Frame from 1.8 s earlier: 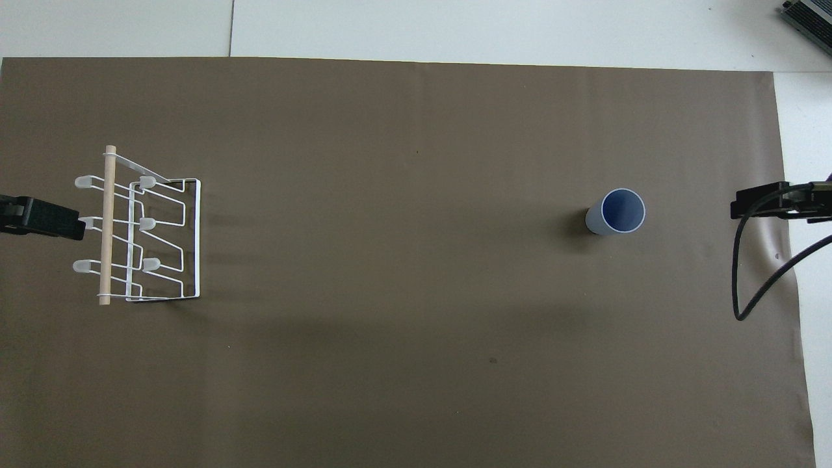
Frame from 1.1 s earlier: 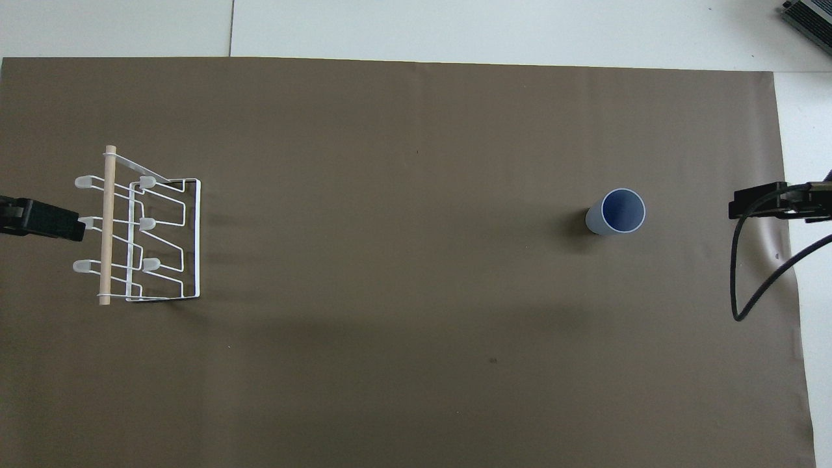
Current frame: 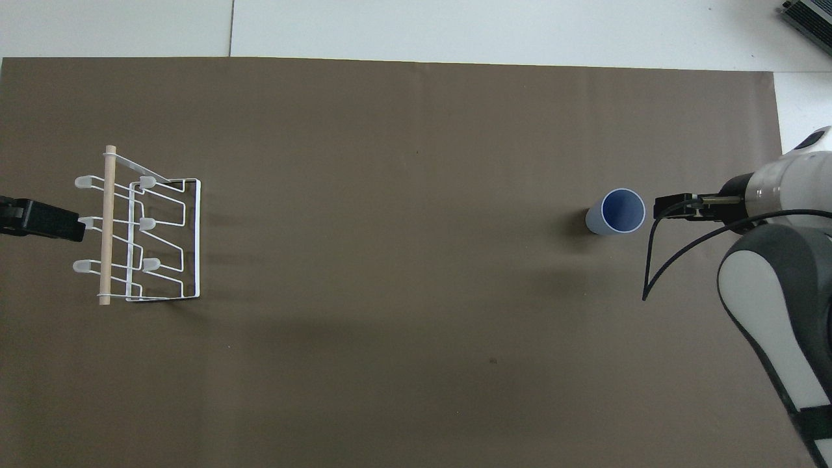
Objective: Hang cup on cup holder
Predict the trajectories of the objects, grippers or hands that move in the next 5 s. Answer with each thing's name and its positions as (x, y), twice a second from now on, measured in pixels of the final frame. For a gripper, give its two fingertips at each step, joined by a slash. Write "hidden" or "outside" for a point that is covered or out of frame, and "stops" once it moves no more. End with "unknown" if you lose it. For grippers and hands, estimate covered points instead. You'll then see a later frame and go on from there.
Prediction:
blue plastic cup: (616, 212) (616, 212) (616, 212) (616, 212) (619, 215) (621, 217) (618, 212) (587, 206) (520, 215) (451, 228) (377, 231)
robot's left gripper: (74, 230)/outside (74, 231)/outside (74, 231)/outside (74, 231)/outside (74, 231)/outside (74, 231)/outside (78, 237)/(1, 230) (125, 227)/(57, 242) (163, 205)/(113, 251) (187, 196)/(168, 266) (188, 188)/(198, 265)
robot's right gripper: (715, 217)/(658, 214) (683, 218)/(633, 215) (678, 216)/(630, 212) (671, 223)/(624, 220) (655, 224)/(631, 222) (642, 223)/(639, 222) (647, 219)/(644, 219) (615, 209)/(612, 208) (538, 216)/(536, 216) (475, 232)/(473, 232) (407, 230)/(405, 230)

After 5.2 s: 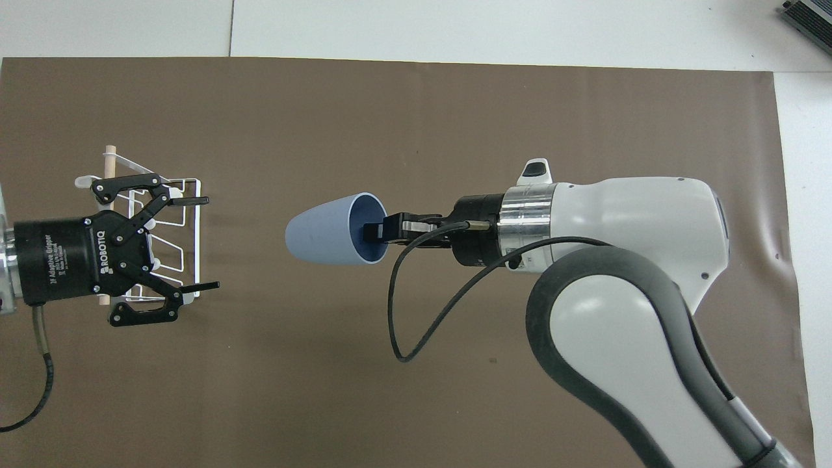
blue plastic cup: (338, 230) (285, 255) (277, 261) (277, 261) (280, 261) (281, 263) (282, 264) (283, 266) (285, 264) (285, 256) (285, 254)
robot's left gripper: (204, 202)/(214, 278) (234, 212)/(246, 286) (234, 222)/(246, 293) (242, 233)/(250, 305) (249, 235)/(257, 307) (253, 235)/(261, 307) (255, 238)/(262, 308) (256, 239)/(262, 307) (257, 237)/(264, 297) (254, 229)/(265, 295) (256, 225)/(268, 286)
robot's right gripper: (370, 236)/(368, 235) (323, 258)/(320, 258) (316, 264)/(312, 264) (316, 264)/(313, 263) (318, 265)/(315, 264) (319, 266)/(316, 265) (320, 267)/(317, 266) (321, 268)/(318, 267) (322, 266)/(319, 265) (322, 258)/(319, 258) (323, 258)/(320, 257)

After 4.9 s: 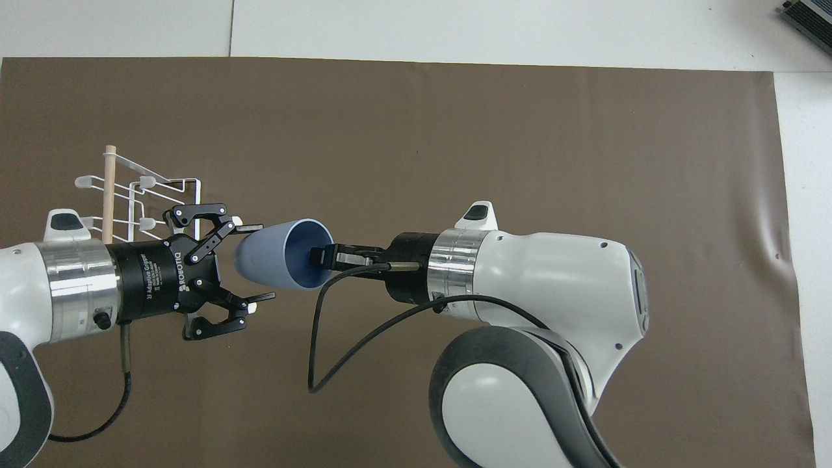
blue plastic cup: (285, 255) (287, 252) (285, 255) (273, 258) (228, 253) (180, 249) (137, 222) (123, 175) (126, 152) (133, 152) (138, 160)
robot's left gripper: (255, 227)/(267, 290) (261, 226)/(271, 278) (260, 223)/(269, 277) (253, 226)/(258, 278) (205, 218)/(202, 267) (159, 211)/(138, 257) (121, 186)/(90, 231) (107, 131)/(70, 167) (106, 108)/(66, 139) (115, 110)/(75, 138) (122, 120)/(83, 147)
robot's right gripper: (323, 258)/(320, 257) (325, 255)/(322, 255) (324, 256)/(320, 255) (345, 261)/(304, 248) (352, 257)/(305, 241) (394, 212)/(346, 200) (461, 167)/(411, 176) (519, 150)/(467, 178) (577, 141)/(528, 184) (676, 151)/(621, 188) (731, 187)/(667, 206)

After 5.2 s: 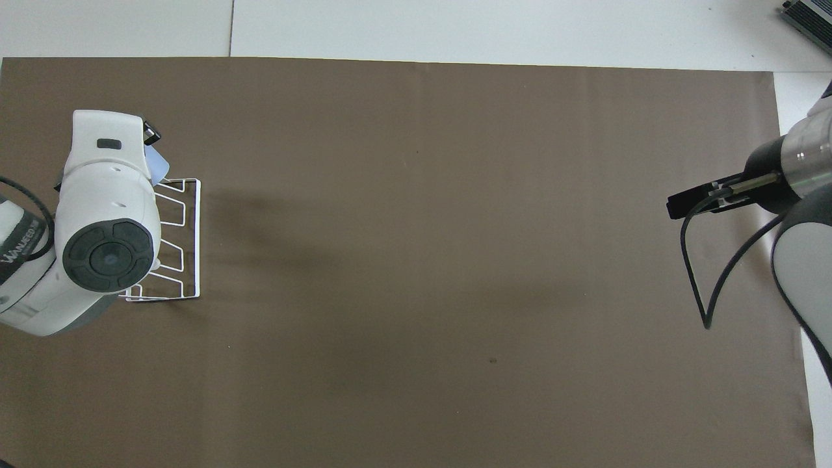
blue plastic cup: (139, 162) (144, 169) (149, 176) (163, 186) stops
robot's left gripper: (124, 123)/(86, 151) (130, 132)/(93, 160) (137, 141)/(101, 169) (148, 133)/(102, 168) (150, 110)/(108, 150) (138, 95)/(97, 138) (123, 138)/(61, 168) (124, 199)/(52, 214) (96, 225)/(20, 226) (90, 227)/(14, 229) (74, 233)/outside
robot's right gripper: (737, 197)/(673, 211) (737, 211)/(669, 212) (738, 210)/(671, 210) (749, 212)/(681, 210) stops

